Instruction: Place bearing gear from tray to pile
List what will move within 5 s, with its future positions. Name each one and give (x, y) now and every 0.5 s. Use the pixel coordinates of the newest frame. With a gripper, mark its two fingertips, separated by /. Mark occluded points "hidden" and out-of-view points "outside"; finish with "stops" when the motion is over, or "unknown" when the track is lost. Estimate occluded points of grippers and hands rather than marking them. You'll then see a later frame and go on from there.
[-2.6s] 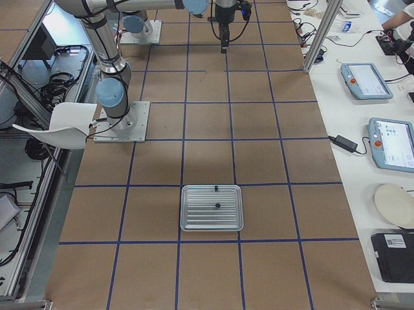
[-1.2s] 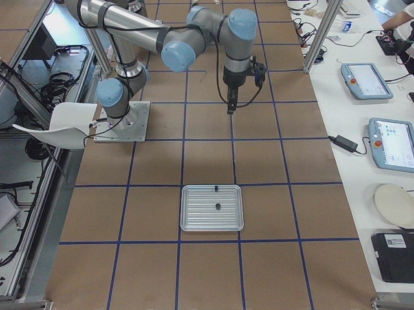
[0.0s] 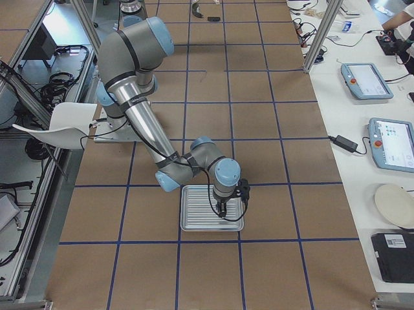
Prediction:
small black bearing gear: hidden hidden hidden hidden (241, 156) (236, 131) (227, 91) (220, 69) (217, 67) hidden hidden
robot's left gripper: outside outside outside outside outside outside outside outside outside (223, 0)/(223, 9) (222, 25)/(221, 34)
robot's right gripper: (220, 194)/(221, 213) (219, 201)/(220, 215) (218, 204)/(218, 212) (218, 205)/(218, 210) (233, 176)/(234, 180) (238, 114)/(238, 118) (228, 75)/(228, 78) (218, 66)/(218, 69) (222, 64)/(223, 70) (235, 76)/(243, 87) (232, 109)/(242, 123)

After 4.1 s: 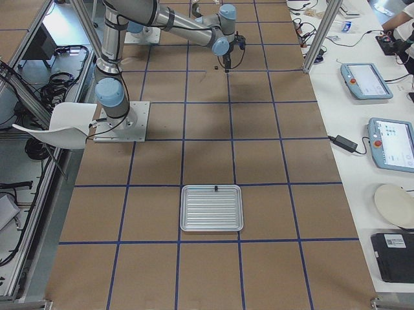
small black bearing gear: (216, 67) hidden hidden (216, 67) (216, 67) (216, 67) (219, 63) (222, 59) (223, 56) hidden hidden
small black bearing gear: (216, 188) (216, 188) (216, 188) (216, 188) (216, 188) (216, 188) (216, 188) (216, 188) (217, 179) (221, 154) (225, 129)
robot's left gripper: outside (223, 4)/(223, 14) (221, 29)/(221, 38) (219, 50)/(217, 60) (216, 59)/(214, 68) (216, 63)/(215, 68) (216, 63)/(215, 68) (217, 63)/(216, 66) (227, 43)/(227, 45) (231, 12)/(231, 14) outside/(226, 1)
robot's right gripper: (225, 64)/(227, 72) (236, 81)/(244, 93) (230, 116)/(240, 130) (218, 150)/(230, 165) (215, 177)/(233, 186) (209, 184)/(229, 188) (208, 187)/(224, 190) (212, 188)/(220, 190) (215, 189)/(218, 189) (221, 175)/(224, 177) (223, 138)/(225, 139)

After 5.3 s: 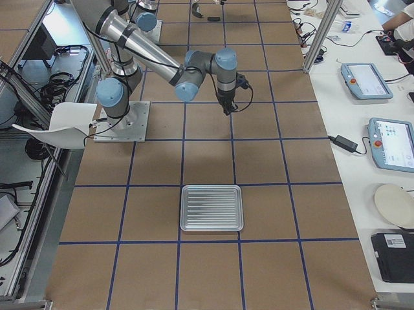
small black bearing gear: (227, 114) (222, 87) (216, 61) (214, 57) stops
robot's left gripper: (221, 1)/(222, 3) (216, 7)/(217, 8) (213, 7)/(213, 9) (212, 8)/(212, 10) (213, 6)/(213, 11) (225, 1)/(225, 9) (232, 15)/(232, 23) (224, 36)/(223, 45) (216, 48)/(215, 56) (213, 51)/(212, 57) (212, 51)/(211, 57)
robot's right gripper: (226, 112)/(228, 114) (226, 76)/(227, 77) (217, 57)/(217, 58) (212, 53)/(212, 56) (222, 49)/(224, 58) (236, 42)/(238, 54) (234, 34)/(237, 47) (231, 43)/(232, 56) (230, 45)/(231, 58) (232, 47)/(233, 60) (234, 47)/(235, 59)

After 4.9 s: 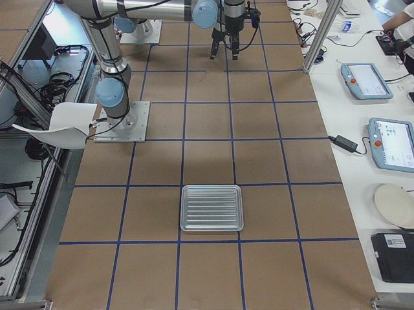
robot's left gripper: (212, 51)/(212, 57) (211, 52)/(210, 58) (211, 54)/(211, 57) (218, 47)/(218, 49) (228, 16)/(228, 18) outside outside/(216, 0) (215, 3)/(215, 5) (214, 6)/(214, 8) stops

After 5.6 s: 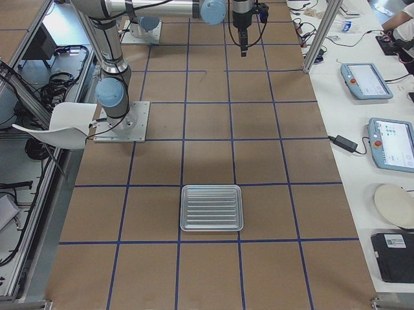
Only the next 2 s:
robot's left gripper: outside/(215, 4) outside outside outside outside

